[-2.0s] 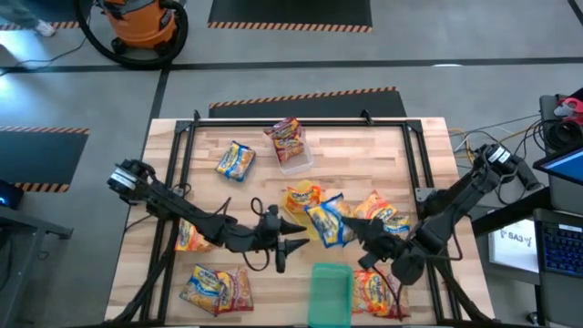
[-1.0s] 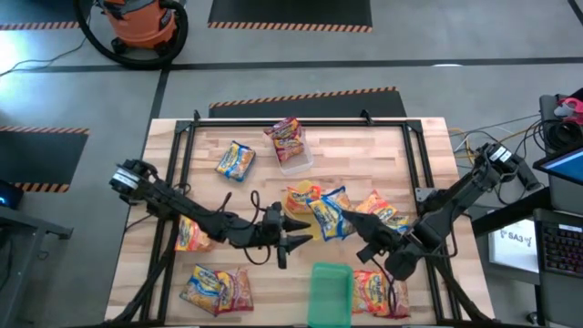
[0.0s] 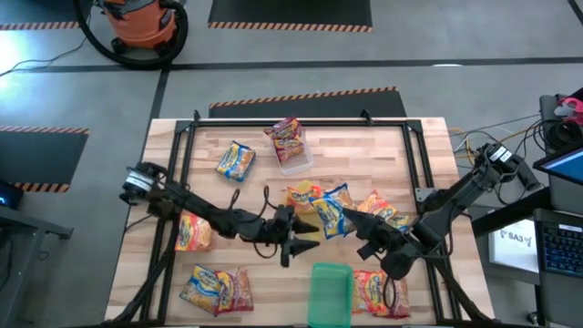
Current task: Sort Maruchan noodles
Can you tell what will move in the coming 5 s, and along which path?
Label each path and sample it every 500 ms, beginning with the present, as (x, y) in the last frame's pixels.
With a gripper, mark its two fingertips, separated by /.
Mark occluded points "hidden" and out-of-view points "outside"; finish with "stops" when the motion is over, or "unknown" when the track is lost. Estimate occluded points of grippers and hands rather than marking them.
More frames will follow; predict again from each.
blue ramen packet: (334, 211) (331, 204) (327, 200) (326, 199) (327, 199) (328, 203) (328, 205) stops
robot's left gripper: (319, 231)/(319, 243) (305, 216)/(306, 226) (311, 206)/(309, 216) (314, 200)/(313, 210) (317, 195)/(315, 204) (318, 196)/(315, 203) (322, 201)/(319, 207) (322, 204)/(320, 207) (320, 203)/(319, 205) (320, 201)/(318, 204) (319, 195)/(318, 195)
robot's right gripper: (346, 211)/(344, 211) (343, 205)/(341, 205) (338, 198)/(335, 197) (335, 201)/(332, 200) (333, 204)/(331, 203) (332, 207)/(329, 207) (330, 212)/(327, 213) (331, 213)/(328, 212) (333, 213)/(331, 205) (334, 218)/(331, 210) (334, 222)/(332, 212)

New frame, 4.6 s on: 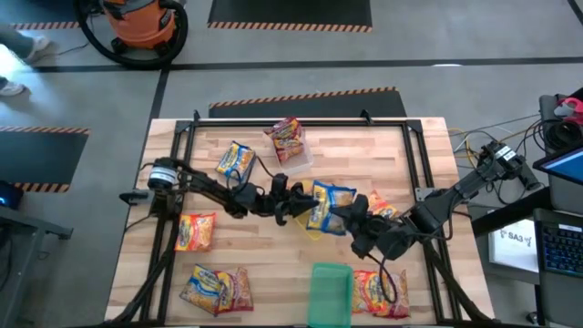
blue ramen packet: (331, 208) (331, 207) (330, 203) (329, 199) (327, 195) (322, 200) (322, 234) (323, 262) (323, 272) (326, 277) (328, 281)
orange vacuum cleaner: (139, 23) (139, 23) (140, 23) (141, 23) (141, 23) (165, 29) (203, 37) (257, 40) (316, 38) (368, 40) (421, 41)
robot's left gripper: (319, 198)/(318, 200) (319, 194)/(319, 194) (318, 195)/(318, 195) (318, 196)/(318, 196) (318, 182)/(318, 182) (317, 176)/(317, 176) (320, 223)/(320, 223) (332, 254)/(332, 254) (327, 269)/(327, 269) (329, 275)/(329, 275) (333, 278)/(333, 278)
robot's right gripper: (334, 220)/(331, 212) (334, 221)/(332, 212) (332, 222)/(331, 211) (332, 214)/(333, 203) (333, 224)/(333, 205) (343, 243)/(342, 217) (361, 226)/(362, 200) (363, 222)/(366, 199) (358, 227)/(362, 203) (357, 237)/(358, 214) (361, 235)/(360, 210)

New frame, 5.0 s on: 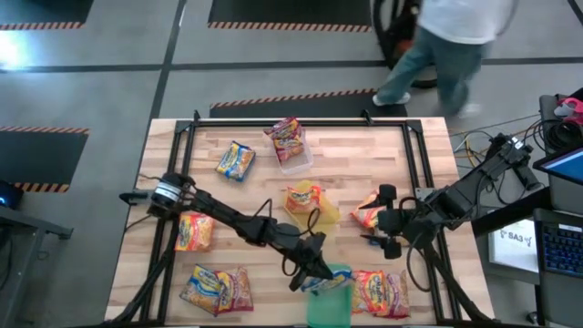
blue ramen packet: (328, 281) (329, 274) (329, 267) (328, 257) (329, 251) stops
green plastic container: (329, 296) (329, 295) (328, 292) (326, 281) (327, 274) (330, 270) stops
orange vacuum cleaner: (421, 41) (488, 38) (542, 39) (573, 41) hidden hidden hidden hidden hidden hidden hidden
robot's left gripper: (333, 278)/(333, 278) (335, 266)/(335, 266) (330, 262)/(330, 262) (329, 250)/(329, 250) (329, 240)/(329, 240) (330, 237)/(330, 237) (328, 235)/(328, 240) (327, 230)/(328, 243) (318, 231)/(322, 246) (319, 235)/(323, 250) (322, 241)/(324, 252)

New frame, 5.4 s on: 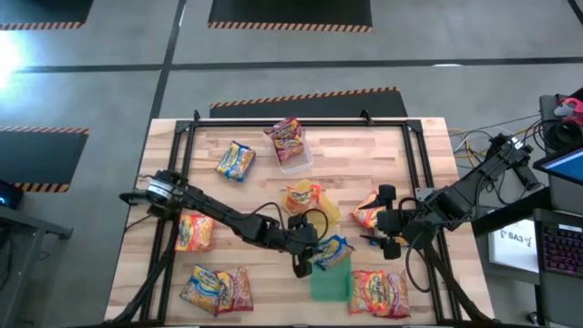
blue ramen packet: (236, 161) (236, 161) (236, 161) (236, 161) (236, 161) (236, 161) (236, 161) (236, 161) (236, 161) (237, 168) (247, 196)
robot's left gripper: (322, 247)/(322, 250) (325, 249)/(325, 249) (329, 247)/(329, 247) (321, 244)/(321, 244) (321, 230)/(320, 235) (311, 217)/(312, 229) (264, 197)/(272, 208) (239, 175)/(247, 181) (225, 156)/(235, 160) (228, 158)/(237, 161) (241, 187)/(249, 192)

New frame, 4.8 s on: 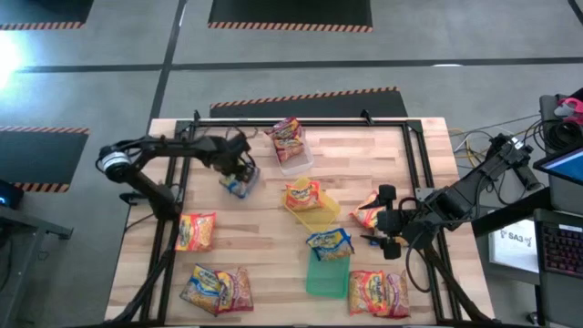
blue ramen packet: (240, 179) (259, 221) (262, 227) (262, 225) (264, 225) (267, 226) (276, 230) (279, 232) (285, 241) stops
robot's left gripper: (233, 172)/(242, 176) (253, 212)/(261, 218) (259, 227)/(266, 234) (249, 213)/(257, 220) (241, 218)/(250, 223) (251, 224)/(259, 227) (259, 227)/(266, 230) (263, 226)/(269, 229) (273, 231)/(278, 235) (274, 226)/(279, 231) (275, 227)/(280, 231)
robot's right gripper: (361, 235)/(359, 211) (358, 237)/(357, 212) (353, 241)/(352, 216) (340, 240)/(342, 215) (338, 250)/(339, 226) (330, 239)/(334, 217) (318, 239)/(320, 218) (306, 244)/(301, 223) (300, 243)/(293, 223) (303, 249)/(295, 230) (297, 259)/(290, 240)

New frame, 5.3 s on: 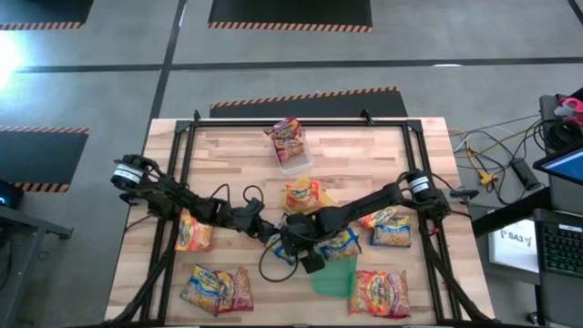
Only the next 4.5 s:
blue ramen packet: (287, 241) (287, 241) (287, 241) (288, 241) (289, 239) (300, 240) (316, 244) (329, 247) (336, 250) (340, 247)
robot's left gripper: (275, 227)/(280, 231) (274, 229)/(280, 231) (280, 239)/(286, 243) (283, 242)/(284, 242) (285, 239)/(285, 239) (284, 238)/(284, 238) (301, 237)/(301, 237) (325, 261)/(325, 261) (334, 252)/(334, 252) (333, 246)/(333, 246)
robot's right gripper: (300, 259)/(293, 240) (301, 258)/(293, 239) (298, 256)/(290, 237) (299, 254)/(291, 235) (303, 246)/(298, 223) (324, 246)/(320, 223) (342, 247)/(344, 226) (357, 249)/(362, 228) (363, 256)/(368, 235) (354, 270)/(356, 248)

